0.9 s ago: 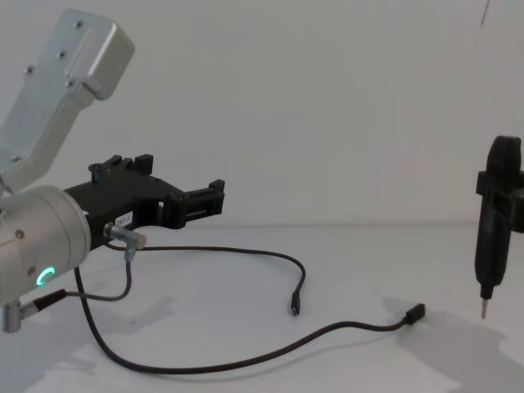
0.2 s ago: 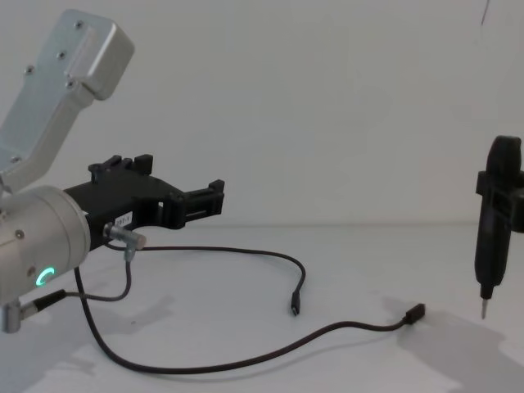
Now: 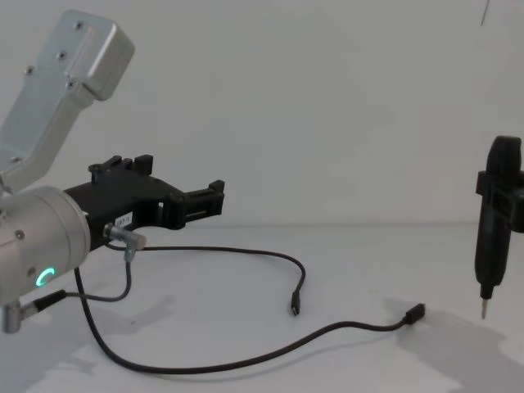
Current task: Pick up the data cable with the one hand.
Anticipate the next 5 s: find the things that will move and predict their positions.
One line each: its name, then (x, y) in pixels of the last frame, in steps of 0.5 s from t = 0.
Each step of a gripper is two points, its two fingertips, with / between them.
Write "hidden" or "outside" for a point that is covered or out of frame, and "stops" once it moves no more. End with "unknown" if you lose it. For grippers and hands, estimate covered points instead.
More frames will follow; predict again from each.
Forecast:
left gripper: (219, 194)/(147, 164) (219, 194)/(147, 164) (222, 203)/(152, 172) (228, 224)/(164, 189) (240, 246)/(181, 210) (276, 267)/(224, 241) (314, 289)/(267, 266) (350, 311)/(303, 287) (361, 334)/(321, 310) (357, 337)/(332, 320) (342, 330)/(335, 324)

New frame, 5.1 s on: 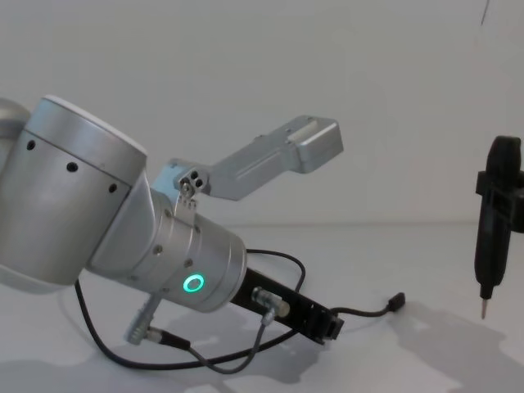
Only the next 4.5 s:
black data cable: (221, 312) (217, 301) (214, 289) (210, 281) (206, 274) (203, 267) stops
black voltage tester pen: (495, 220) (491, 181) (487, 142) (476, 121) (461, 112) (445, 102) (435, 107) (430, 111) (425, 117) (423, 120)
left gripper: (339, 328)/(335, 324) (329, 305)/(324, 300) (319, 282)/(313, 275) (311, 266)/(304, 259) (304, 255)/(297, 247) (296, 245)/(290, 236) stops
right gripper: (494, 197)/(480, 183) (491, 153)/(477, 143) (489, 109)/(475, 103) (479, 86)/(465, 82) (464, 76)/(450, 73) (448, 67)/(435, 64) (438, 72)/(425, 69) (432, 77)/(420, 74) (427, 83)/(414, 80) (424, 86)/(412, 84)

